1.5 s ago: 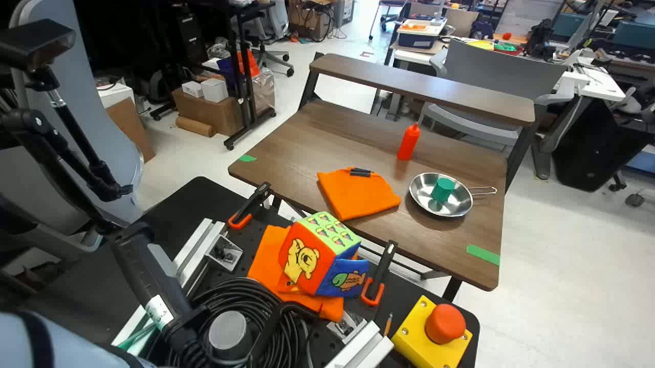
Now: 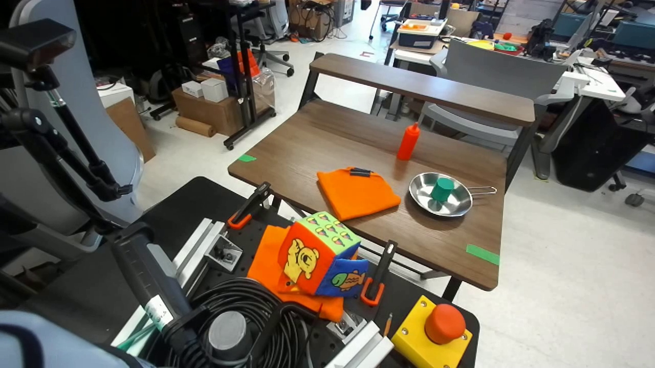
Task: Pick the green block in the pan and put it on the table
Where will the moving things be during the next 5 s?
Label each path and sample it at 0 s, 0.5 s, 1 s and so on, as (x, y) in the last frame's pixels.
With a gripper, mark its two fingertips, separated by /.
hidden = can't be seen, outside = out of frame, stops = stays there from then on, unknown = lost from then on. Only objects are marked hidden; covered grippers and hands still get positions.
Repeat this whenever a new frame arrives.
green cylindrical block: (442, 190) (442, 190) (442, 190) (442, 190) (442, 190) (442, 190) (448, 179) (470, 152) (478, 157) (467, 168) (465, 171)
gripper: (442, 17)/(371, 10) (485, 105)/(423, 90) (496, 154)/(443, 139) (483, 176)/(439, 163) (471, 188)/(431, 175) (456, 194)/(425, 184) (449, 193)/(431, 186) (478, 158)/(459, 152) (487, 164)/(469, 157) (473, 180)/(457, 173) (483, 166)/(455, 155)

